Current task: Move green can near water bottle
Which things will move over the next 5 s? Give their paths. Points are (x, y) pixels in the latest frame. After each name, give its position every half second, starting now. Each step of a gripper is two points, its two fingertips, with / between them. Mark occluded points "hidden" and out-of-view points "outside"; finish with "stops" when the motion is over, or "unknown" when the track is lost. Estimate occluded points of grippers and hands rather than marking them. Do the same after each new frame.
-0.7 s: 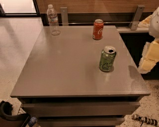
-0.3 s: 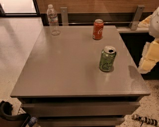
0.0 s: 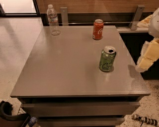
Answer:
green soda can: (108, 59) (108, 59) (108, 59) (108, 59) (108, 59) (108, 59) (108, 59) (107, 60) (105, 61) (104, 61) (103, 59)
robot gripper: (138, 70)/(138, 25) (134, 74)/(141, 37) (130, 69)/(141, 37) (125, 62)/(136, 34) (120, 63)/(130, 35) (114, 67)/(124, 39) (105, 72)/(115, 46) (100, 70)/(109, 51) (98, 63)/(107, 53) (98, 63)/(106, 52) (96, 61)/(105, 51)

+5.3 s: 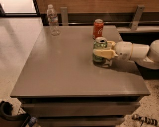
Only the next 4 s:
green soda can: (100, 50) (91, 40) (84, 35) (80, 29) (78, 26) (74, 27) (71, 27) (70, 28) (69, 28)
robot gripper: (93, 52)/(101, 42) (85, 40)/(92, 34) (78, 34)/(85, 29) (74, 29)/(81, 24) (71, 26)/(78, 21) (68, 27)/(75, 22) (65, 27)/(71, 23) (64, 27)/(71, 23) (63, 28)/(70, 23)

